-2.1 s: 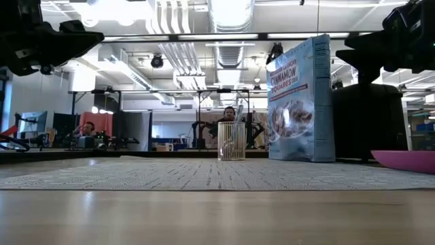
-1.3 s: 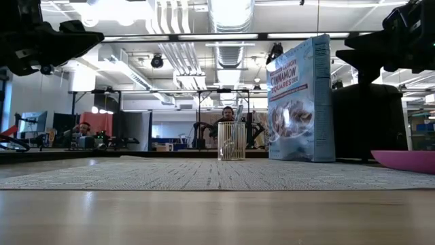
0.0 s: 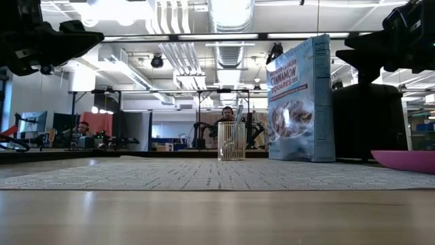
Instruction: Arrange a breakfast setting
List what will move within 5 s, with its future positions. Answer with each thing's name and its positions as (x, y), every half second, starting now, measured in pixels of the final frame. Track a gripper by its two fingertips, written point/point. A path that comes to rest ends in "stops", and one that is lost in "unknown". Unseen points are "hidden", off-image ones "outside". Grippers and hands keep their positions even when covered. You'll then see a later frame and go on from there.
robot's left gripper: (103, 39)/(99, 41) (103, 39)/(99, 41) (103, 39)/(99, 41) (103, 39)/(99, 41) (103, 39)/(99, 41) (103, 39)/(99, 41) (103, 39)/(99, 41) (103, 39)/(99, 41) (103, 39)/(99, 41) (102, 29)/(98, 30) outside

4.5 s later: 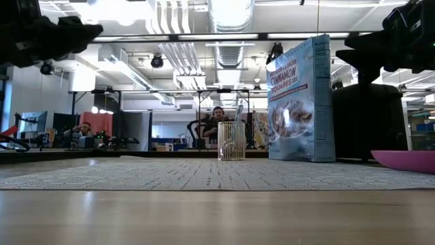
robot's left gripper: (102, 29)/(98, 30) outside outside (135, 27)/(137, 22) (135, 80)/(138, 75) (114, 89)/(119, 84) (91, 99)/(104, 91) (26, 68)/(56, 50) outside outside outside

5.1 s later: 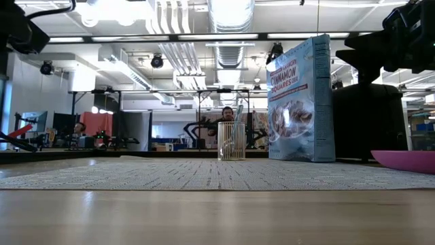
orange textured cup: hidden hidden hidden (23, 103) (88, 108) (150, 119) (181, 133) (188, 137) stops
robot's left gripper: outside outside outside outside (104, 87)/(104, 87) (170, 95)/(170, 95) (183, 118)/(183, 118) (185, 126)/(185, 126) (191, 107)/(191, 108) (166, 83)/(168, 80) (120, 66)/(123, 63)

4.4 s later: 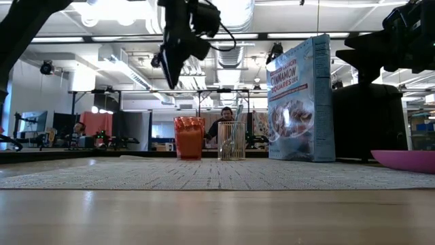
white plastic bin: hidden hidden hidden hidden hidden hidden hidden (26, 95) (150, 110) (228, 121) (293, 92)
robot's left gripper: (170, 87)/(171, 84) (132, 68)/(135, 65) (41, 52)/(46, 46) outside outside outside outside (70, 52)/(70, 52) (184, 81)/(184, 81) (260, 95)/(260, 95) (321, 35)/(321, 35)

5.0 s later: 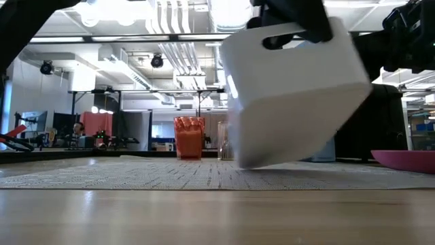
white plastic bin: (293, 92) (310, 109) (327, 127) (338, 137) stops
robot's left gripper: (321, 35)/(321, 35) (365, 71)/(365, 71) (361, 83)/(375, 69) (283, 55)/(291, 48) (224, 67)/(226, 61) (203, 42)/(205, 34) (198, 39)/(198, 29) (210, 27)/(206, 19) (185, 36)/(180, 27) (174, 41)/(168, 34) (170, 43)/(164, 35)
robot's right gripper: (341, 52)/(334, 60) (341, 52)/(334, 61) (341, 52)/(334, 61) (341, 52)/(334, 61) (341, 52)/(334, 60) (341, 52)/(334, 61) (341, 52)/(334, 60) (338, 44)/(333, 57) (337, 29)/(332, 43) (352, 81)/(358, 91) (388, 107)/(397, 115)

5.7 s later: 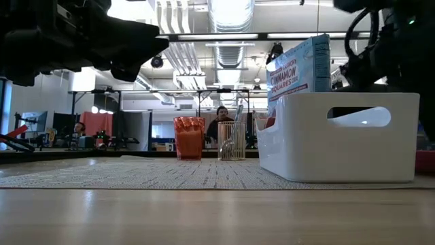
white plastic bin: (338, 137) (332, 137) (326, 137) (325, 137) (325, 137) (325, 137) (325, 137) (325, 137) (325, 137) (326, 134) (327, 130)
pink plate: (417, 161) (417, 161) (417, 161) (417, 161) (417, 161) (421, 154) (414, 120) (345, 63) (250, 36) (202, 71) (173, 103)
robot's left gripper: (166, 41)/(158, 31) (166, 40)/(157, 30) (166, 40)/(157, 30) (166, 40)/(157, 29) (166, 38)/(158, 26) (167, 35)/(159, 24) (167, 35)/(159, 24) (167, 35)/(159, 24) (166, 19)/(160, 5) outside outside
robot's right gripper: outside outside (426, 126)/(426, 127) outside outside outside outside (385, 33)/(385, 33) (256, 19)/(256, 19) (218, 89)/(218, 89) (191, 102)/(191, 102)

